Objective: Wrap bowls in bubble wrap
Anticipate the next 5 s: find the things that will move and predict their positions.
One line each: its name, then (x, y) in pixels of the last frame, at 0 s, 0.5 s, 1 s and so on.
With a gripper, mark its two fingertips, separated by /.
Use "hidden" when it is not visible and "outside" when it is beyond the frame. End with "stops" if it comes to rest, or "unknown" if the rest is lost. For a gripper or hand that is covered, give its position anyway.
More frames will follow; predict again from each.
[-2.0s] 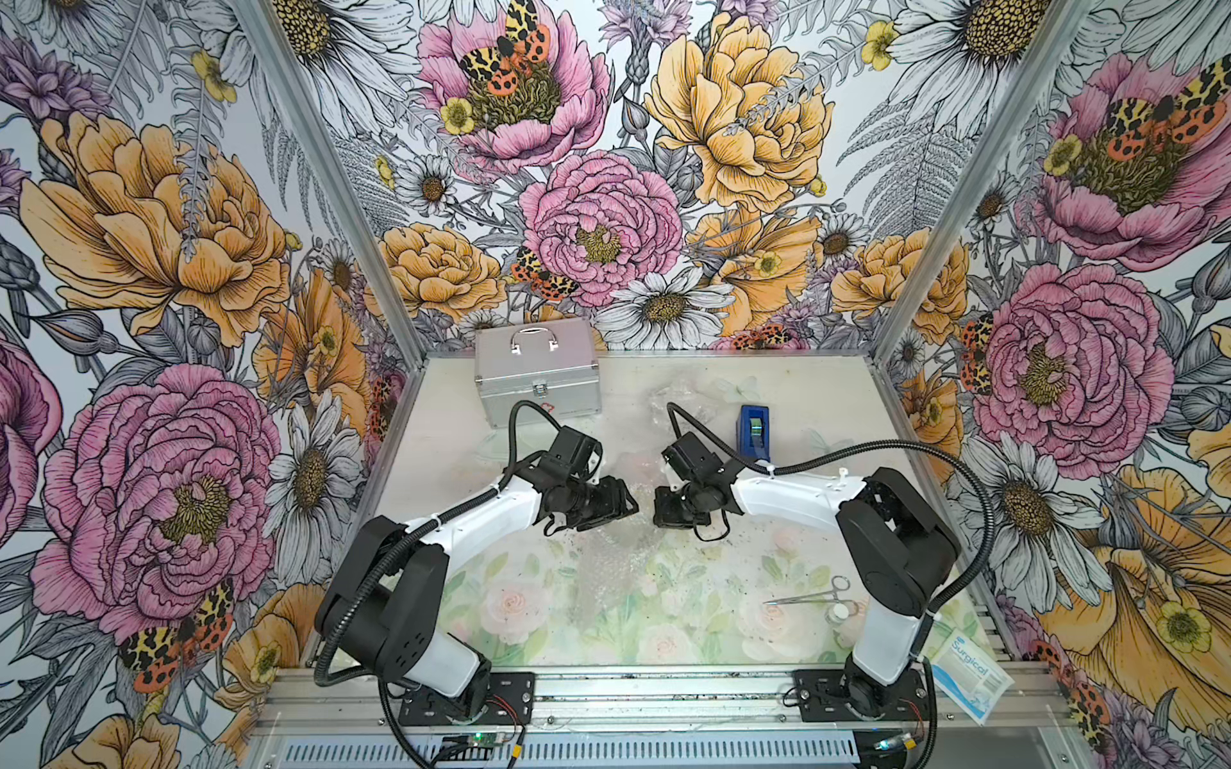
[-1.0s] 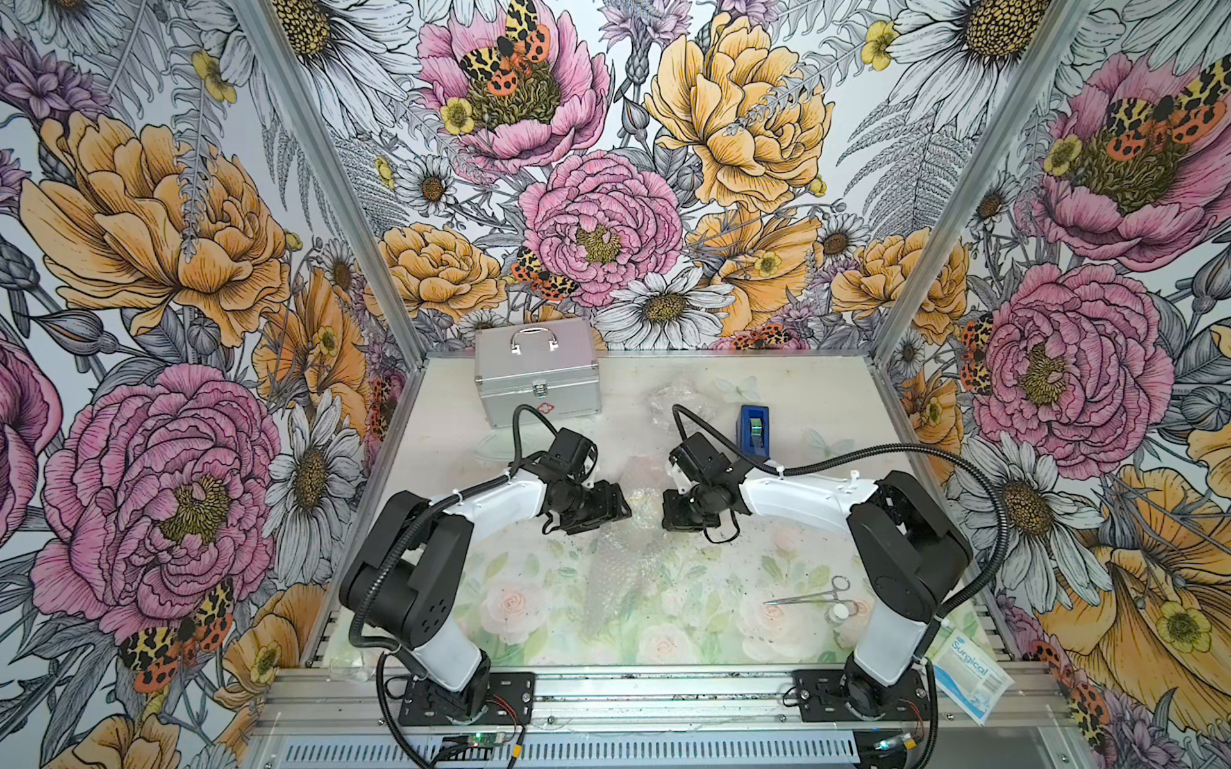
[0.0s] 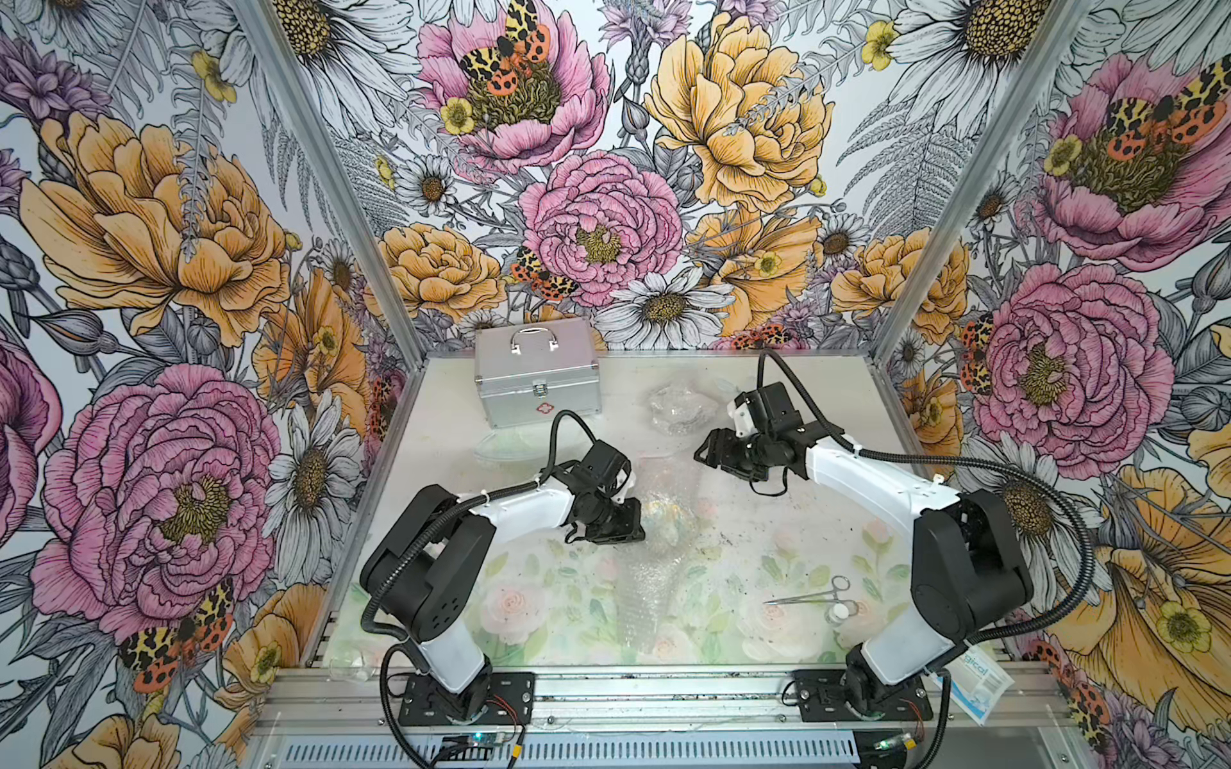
left gripper: (644, 538)/(640, 533) (648, 540)/(647, 534) (649, 534)/(647, 528) (645, 514)/(642, 508) (640, 510)/(646, 501) (622, 508)/(650, 492) (628, 516)/(655, 499) (629, 519)/(661, 502) (627, 504)/(664, 482) (626, 503)/(664, 483) (629, 513)/(663, 498)
right gripper: (694, 458)/(696, 452) (705, 449)/(708, 443) (701, 460)/(704, 454) (664, 478)/(663, 468) (660, 523)/(653, 506) (662, 523)/(654, 506) (667, 516)/(656, 501) (674, 505)/(669, 495) (669, 519)/(667, 511) stops

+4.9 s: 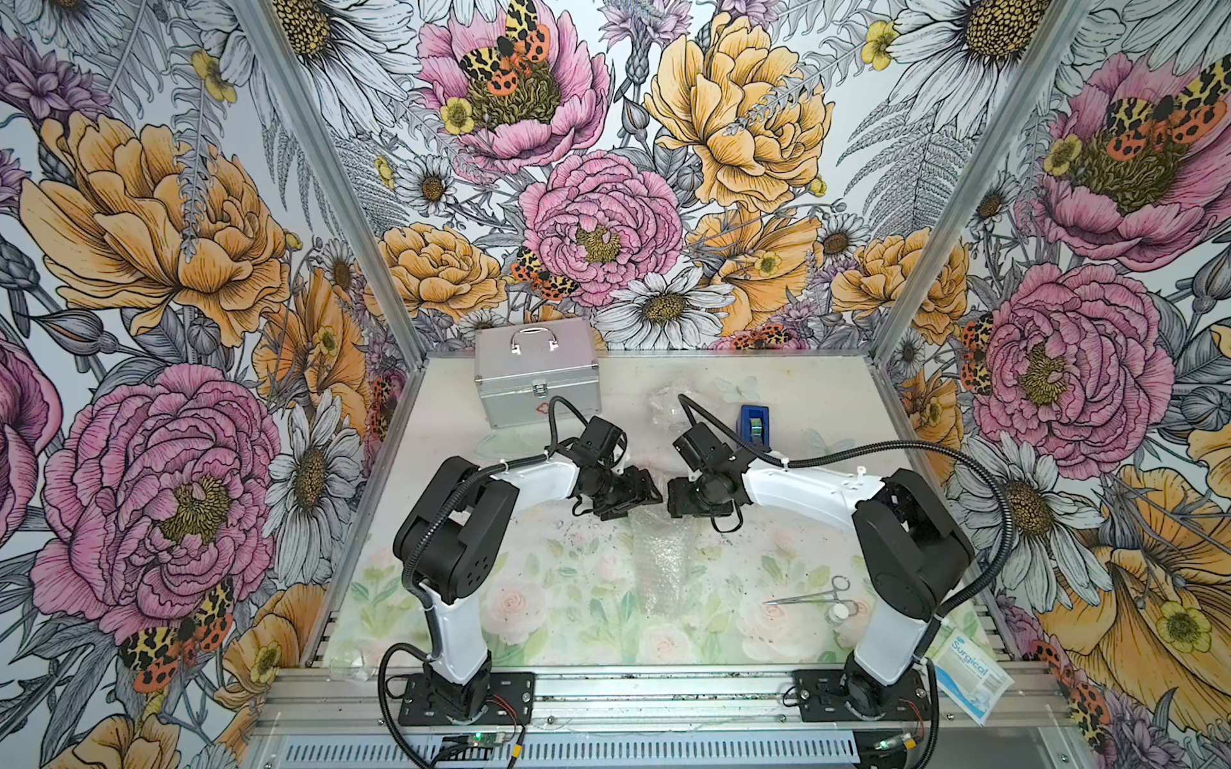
bubble wrap sheet: (665, 534) (665, 534) (667, 534) (668, 532) (671, 518) (674, 509) stops
left gripper: (629, 515)/(664, 500) (627, 502)/(662, 490) (628, 510)/(657, 501) (631, 515)/(655, 509) (644, 517)/(658, 508) (652, 517)/(659, 508) (652, 516)/(657, 508) (652, 515)/(656, 508) (630, 527)/(658, 519) (629, 531)/(652, 523) (631, 516)/(653, 506)
right gripper: (671, 517)/(667, 509) (671, 517)/(667, 509) (679, 540)/(670, 526) (675, 581)/(665, 563) (686, 547)/(680, 534) (688, 523)/(684, 514) (678, 514)/(674, 506) (667, 506)/(664, 498) (673, 501)/(664, 489) (679, 523)/(673, 509) (670, 512)/(664, 501)

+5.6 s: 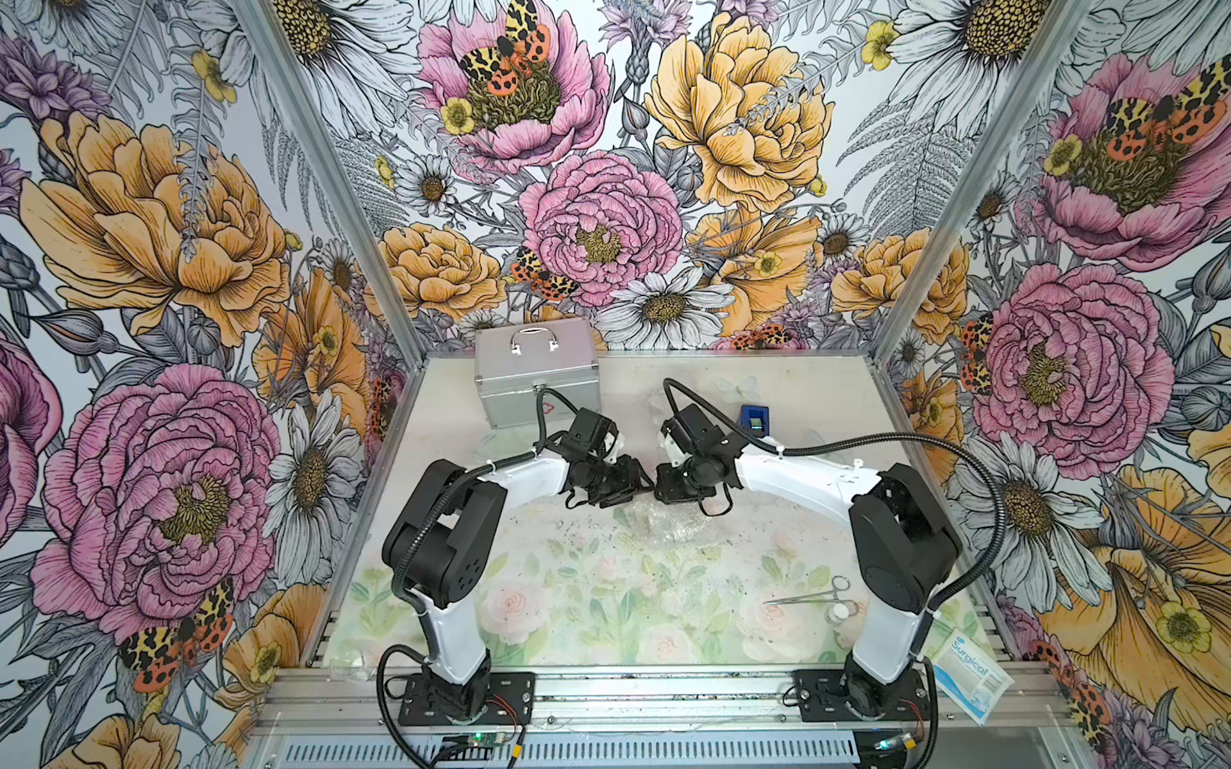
right gripper: (660, 500)/(654, 492) (677, 536)/(671, 523) (681, 511)/(673, 504) (668, 511)/(660, 504) (671, 508)/(663, 503) (690, 495)/(680, 490) (771, 442)/(764, 431) (766, 445)/(759, 432) (760, 448)/(752, 436) stops

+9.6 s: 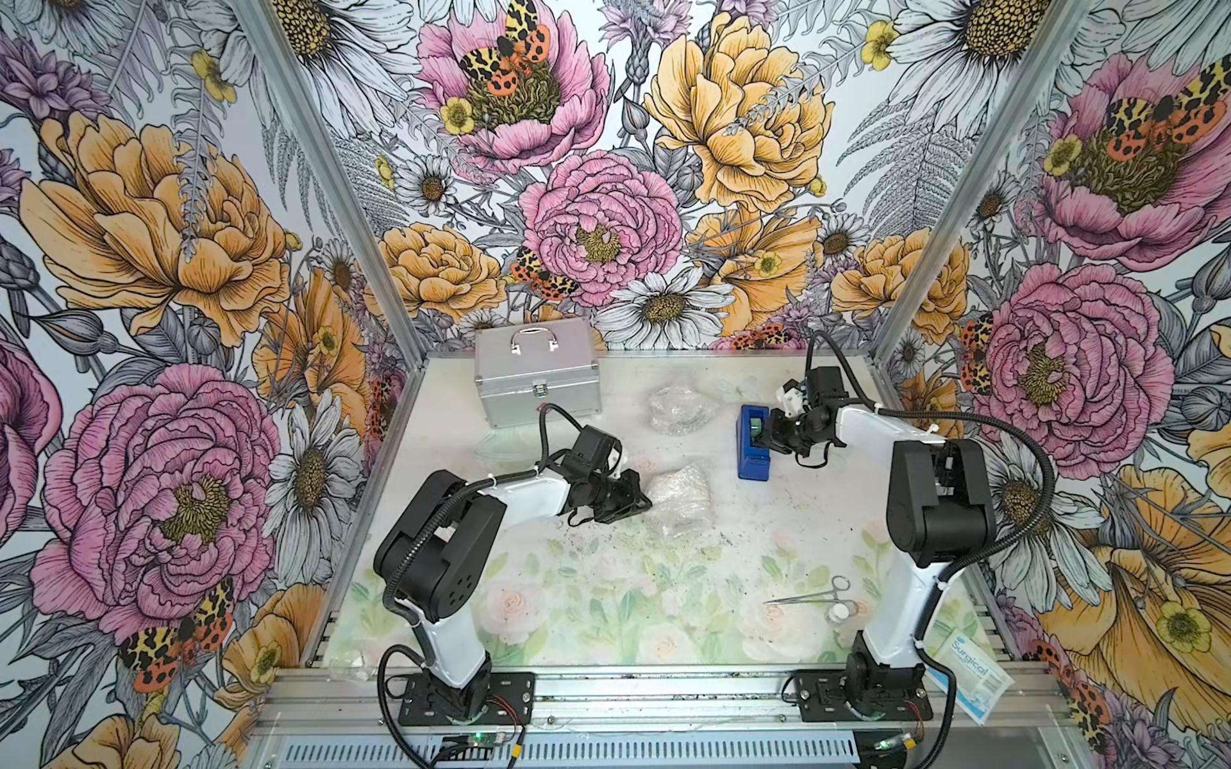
right gripper: (752, 442)/(752, 438) (756, 431)/(756, 427) (756, 459)/(756, 456) (748, 490)/(748, 484) (755, 476)/(755, 471) (749, 471)/(749, 467) (743, 466)/(743, 462) (741, 469)/(741, 465) (747, 466)/(747, 462) (753, 471)/(753, 467) (757, 482)/(757, 476)

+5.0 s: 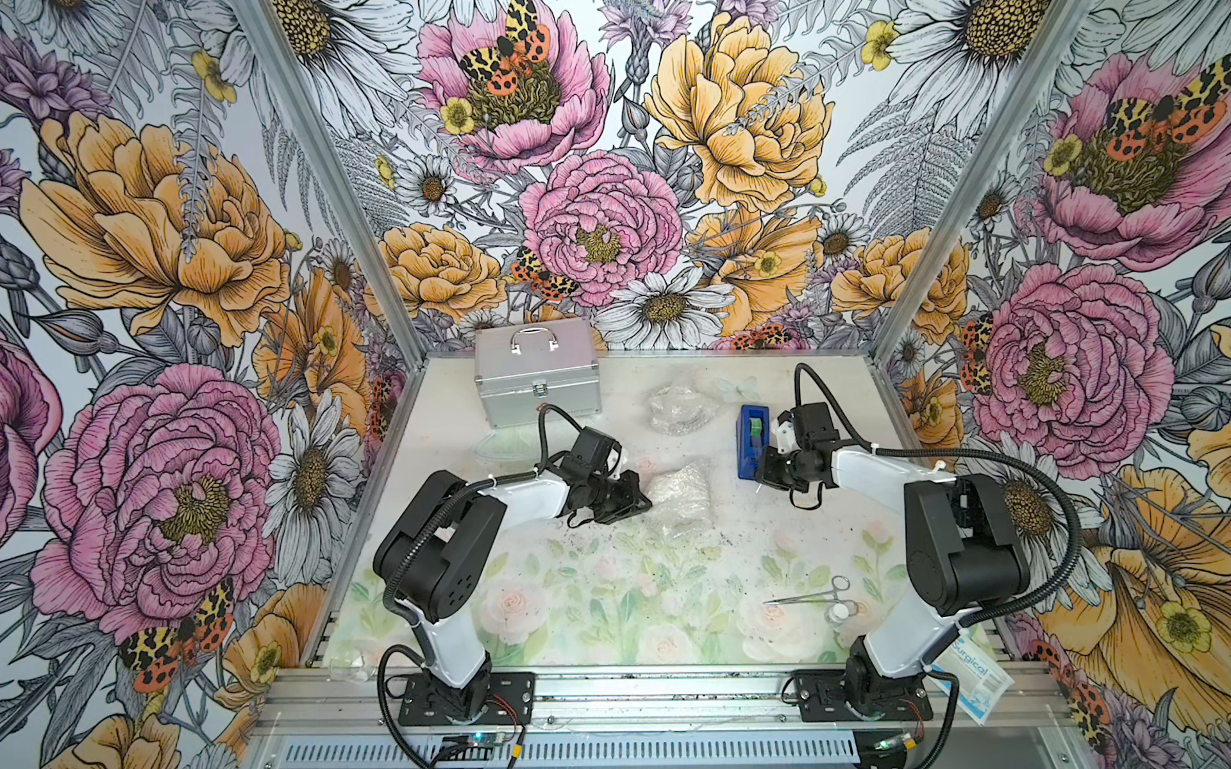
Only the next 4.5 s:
left gripper: (639, 513)/(652, 506) (639, 515)/(652, 508) (639, 517)/(650, 508) (638, 518)/(652, 509) (635, 521)/(653, 508) (633, 523)/(654, 508) (640, 531)/(659, 518) stops
right gripper: (758, 483)/(758, 477) (764, 479)/(764, 473) (658, 502)/(658, 498) (656, 507)/(656, 501) (655, 509)/(655, 503) (654, 511)/(654, 506) (654, 511)/(654, 506) (657, 507)/(655, 497) (663, 505)/(658, 491) (662, 527)/(660, 515)

